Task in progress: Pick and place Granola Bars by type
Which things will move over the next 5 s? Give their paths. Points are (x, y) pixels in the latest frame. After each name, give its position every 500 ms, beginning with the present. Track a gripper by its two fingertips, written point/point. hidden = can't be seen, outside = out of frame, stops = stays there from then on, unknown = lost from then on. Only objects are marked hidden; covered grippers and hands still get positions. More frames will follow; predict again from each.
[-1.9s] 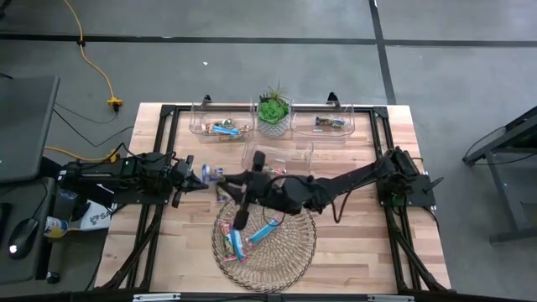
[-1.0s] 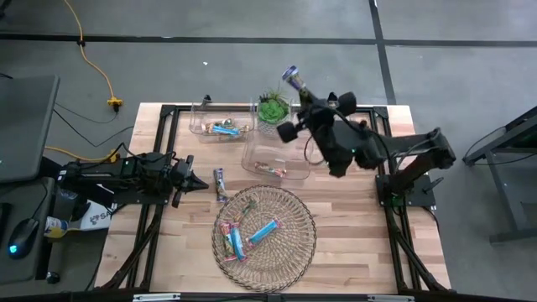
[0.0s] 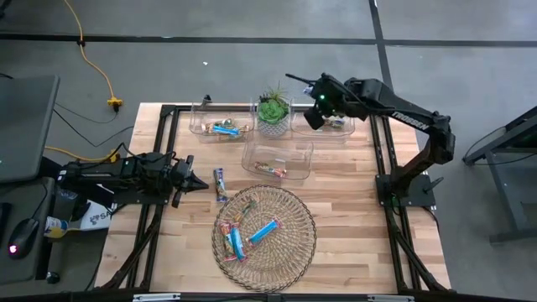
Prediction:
dark blue and silver granola bar: (312, 91) (325, 88) hidden hidden hidden hidden hidden hidden hidden hidden (324, 133)
robot's right gripper: (322, 103)/(323, 102) (335, 97)/(336, 95) (336, 105)/(337, 104) (333, 113)/(334, 112) (329, 121)/(330, 119) (323, 124)/(324, 122) (326, 122)/(326, 121) (329, 120)/(330, 119) (329, 124)/(330, 123) (328, 125)/(329, 123) (329, 128)/(332, 124)

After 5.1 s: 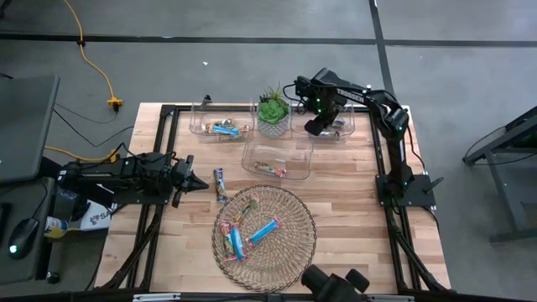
robot's right gripper: (328, 129)/(331, 125) (318, 122)/(322, 119) (288, 127)/(292, 124) (262, 156)/(263, 150) (256, 202)/(255, 195) (265, 230)/(263, 224) (271, 233)/(267, 223) (268, 236)/(263, 225) (266, 236)/(261, 225) (267, 238)/(263, 229) (266, 237)/(263, 230)

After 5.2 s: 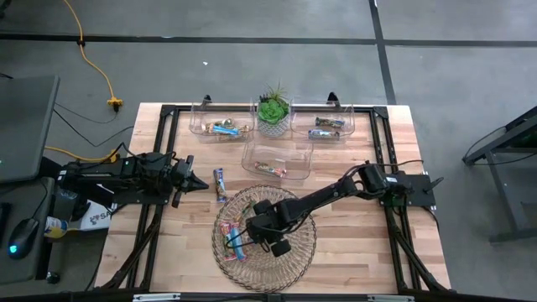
light blue granola bar: (261, 232) (252, 233) (243, 234) (230, 225) (210, 199) (228, 155) (253, 127) (272, 126) (274, 145) (274, 154) (274, 157)
robot's right gripper: (266, 237)/(264, 231) (265, 238)/(264, 233) (256, 249)/(256, 244) (227, 246)/(227, 242) (204, 216)/(203, 213) (219, 159)/(220, 154) (252, 131)/(255, 127) (275, 135)/(278, 131) (278, 152)/(280, 149) (277, 162)/(278, 158) (274, 160)/(276, 156)

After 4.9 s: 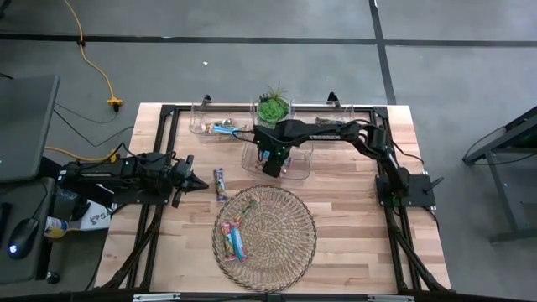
robot's right gripper: (275, 161)/(276, 157) (273, 160)/(275, 157) (272, 160)/(274, 157) (272, 163)/(274, 160) (273, 165)/(275, 162) (271, 168)/(274, 164) (263, 169)/(268, 163) (246, 158)/(250, 153) (222, 173)/(221, 163) (232, 205)/(229, 194) (237, 217)/(233, 207)

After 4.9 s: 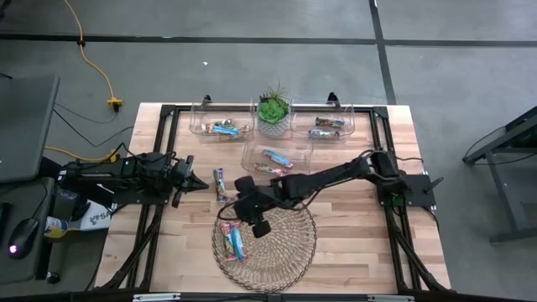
green and gold granola bar: hidden hidden hidden hidden hidden (242, 214) (242, 214) (237, 216) (228, 215) (220, 214) (207, 209)
robot's right gripper: (236, 218)/(233, 208) (242, 220)/(238, 211) (244, 217)/(240, 209) (243, 216)/(239, 208) (245, 221)/(242, 213) (244, 221)/(241, 213) (243, 219)/(242, 215) (240, 216)/(239, 211) (230, 212)/(230, 207) (221, 218)/(221, 213) (211, 215)/(211, 210)

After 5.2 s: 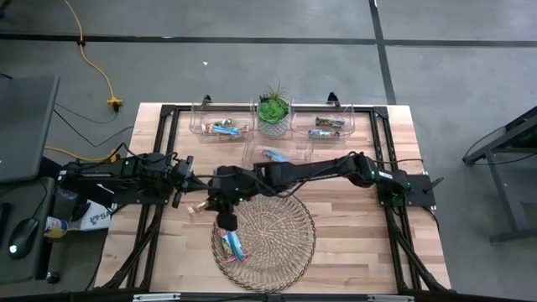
green and gold granola bar: (201, 206) (188, 193) (196, 163) (213, 119) (219, 86) (220, 78) (225, 82) (225, 92) (224, 102) (224, 112) (226, 112)
robot's right gripper: (205, 210)/(206, 205) (192, 197)/(193, 191) (199, 167)/(200, 161) (214, 124)/(216, 119) (220, 94)/(224, 89) (219, 83)/(222, 80) (224, 87)/(227, 84) (207, 93)/(209, 90) (212, 108)/(214, 106) (223, 115)/(226, 113) (224, 116)/(227, 114)

